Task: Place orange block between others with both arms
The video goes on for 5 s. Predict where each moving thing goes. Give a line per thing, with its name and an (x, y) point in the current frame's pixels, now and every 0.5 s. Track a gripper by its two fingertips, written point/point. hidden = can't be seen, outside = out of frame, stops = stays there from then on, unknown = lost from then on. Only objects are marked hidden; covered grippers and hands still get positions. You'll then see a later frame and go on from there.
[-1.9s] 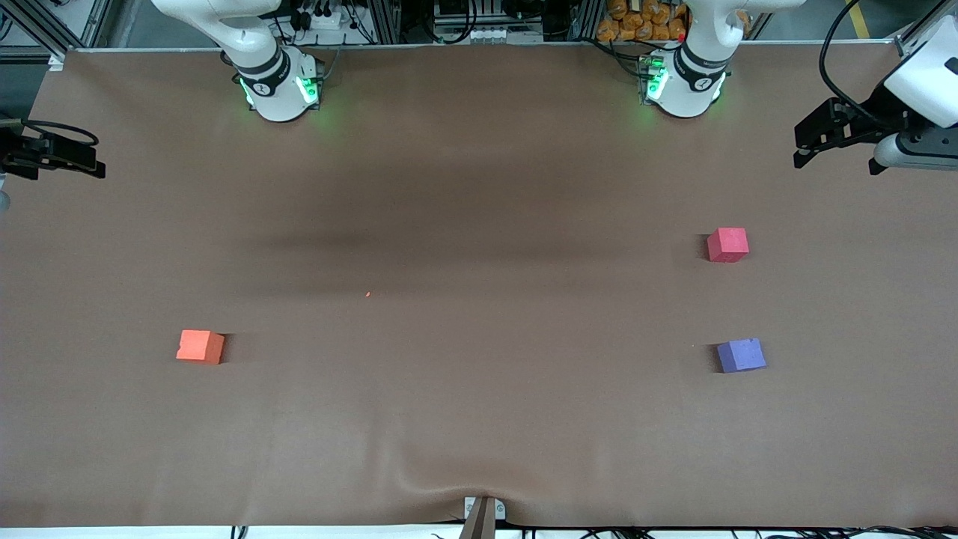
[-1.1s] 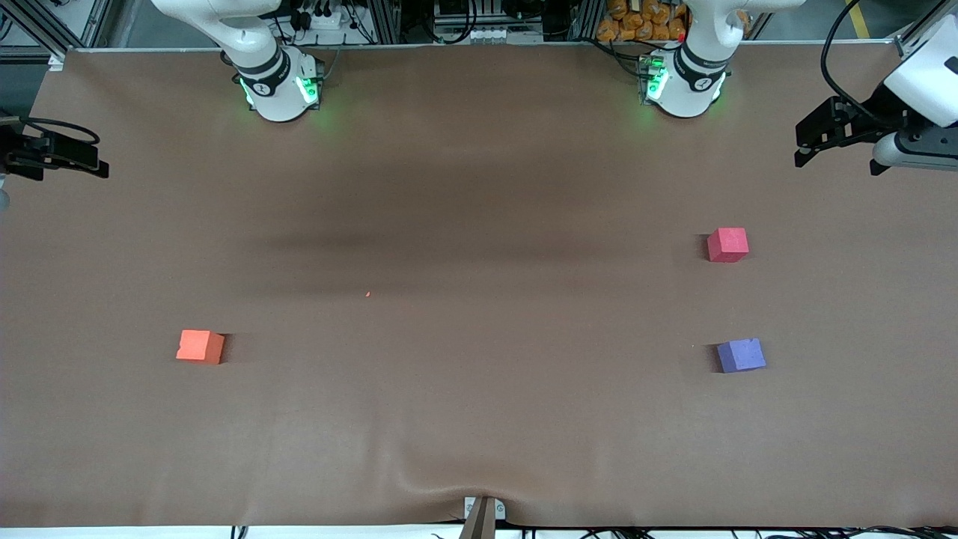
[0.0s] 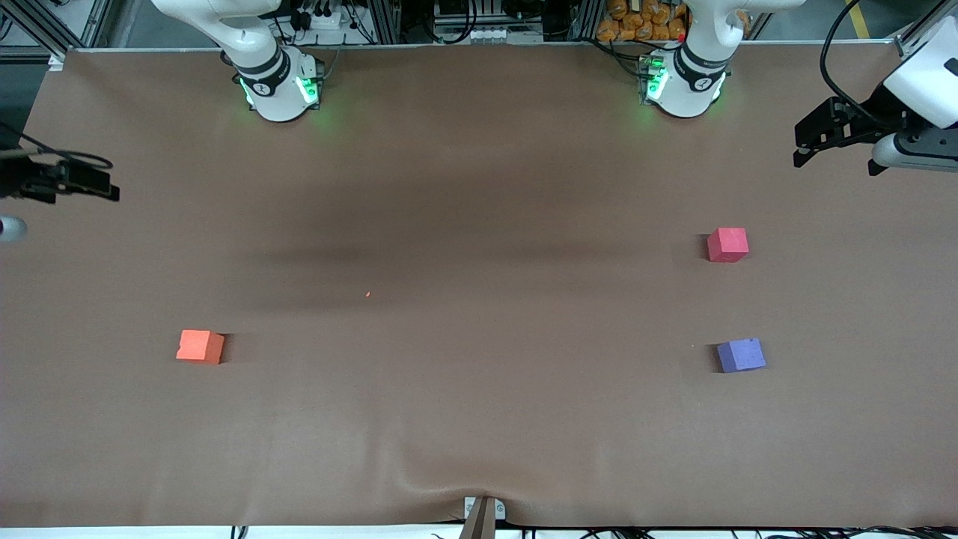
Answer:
orange block: (201, 346) (201, 346) (201, 346) (201, 346) (202, 347) (202, 347) (222, 351) (242, 355) (276, 352) (392, 315) (423, 305)
robot's right gripper: (58, 197)/(117, 194) (105, 274)/(158, 271) (154, 321)/(200, 320) (165, 345)/(208, 343) (164, 356)/(205, 350) (173, 355)/(213, 350) (185, 353)/(212, 350) (197, 356)/(219, 354) (264, 359)/(286, 359) (378, 320)/(401, 322) (408, 307)/(432, 308)

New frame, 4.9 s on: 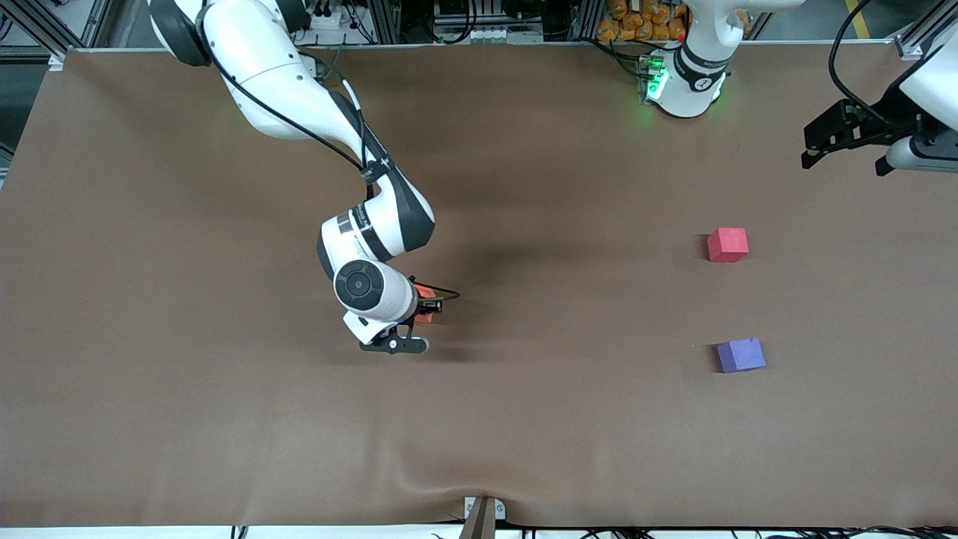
orange block: (421, 305) (430, 302) (438, 310) (444, 309) (446, 304) (446, 304) (446, 304) (447, 305) (450, 306) (452, 308) (500, 307)
robot's left gripper: (806, 164)/(874, 170) (801, 163)/(868, 170) (796, 165)/(863, 172) (791, 174)/(857, 181) (737, 207)/(794, 214) (603, 251)/(653, 251) (490, 290)/(534, 292) (444, 303)/(485, 308) (428, 295)/(467, 303) (438, 305)/(468, 309) (453, 316)/(477, 314)
robot's right gripper: (406, 308)/(429, 308) (418, 304)/(442, 303) (425, 305)/(451, 304) (426, 308)/(459, 306) (411, 317)/(451, 317) (353, 307)/(398, 311) (228, 286)/(277, 290) (102, 239)/(157, 246) (89, 213)/(146, 217) (96, 209)/(153, 212) (104, 210)/(161, 212)

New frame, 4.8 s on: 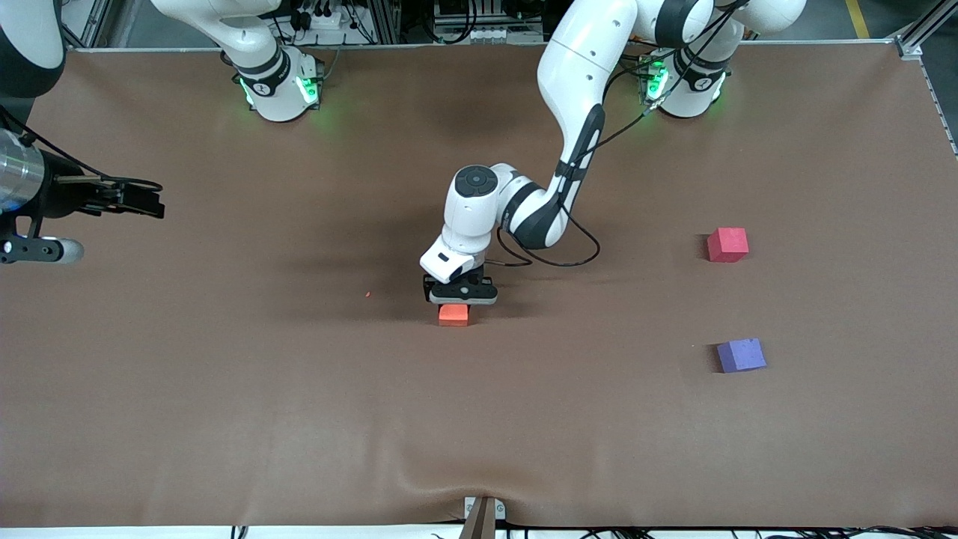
orange block: (454, 308) (549, 306) (645, 303) (741, 301) (747, 291) (750, 294) (737, 300) stops
robot's left gripper: (439, 308)/(463, 308) (503, 330)/(526, 323) (620, 332)/(644, 323) (731, 303)/(755, 298) (735, 292)/(758, 288) (736, 296)/(759, 292) (726, 303)/(748, 299) (721, 305)/(743, 302) (722, 307)/(743, 304) (719, 308)/(747, 303) (712, 308)/(749, 303)

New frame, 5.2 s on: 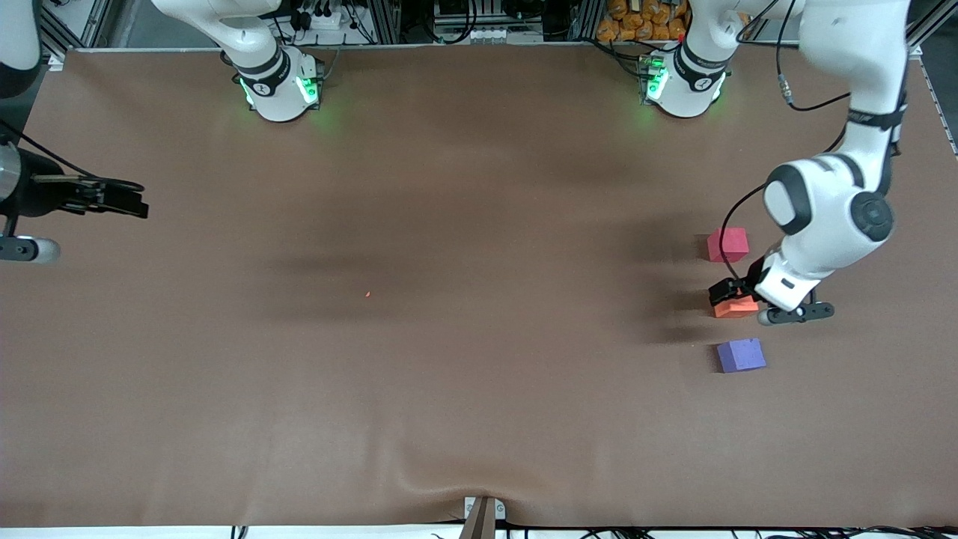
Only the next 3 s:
robot's left gripper: (713, 302)/(752, 297) (734, 284)/(778, 280) (725, 262)/(778, 261) (759, 212)/(819, 212) (792, 153)/(855, 152) (804, 144)/(868, 143) (801, 165)/(866, 166)
robot's right gripper: (88, 209)/(145, 212) (79, 199)/(137, 201) (81, 197)/(139, 199) (79, 198)/(137, 199) (69, 197)/(128, 199) (70, 197)/(129, 199) (94, 200)/(153, 198)

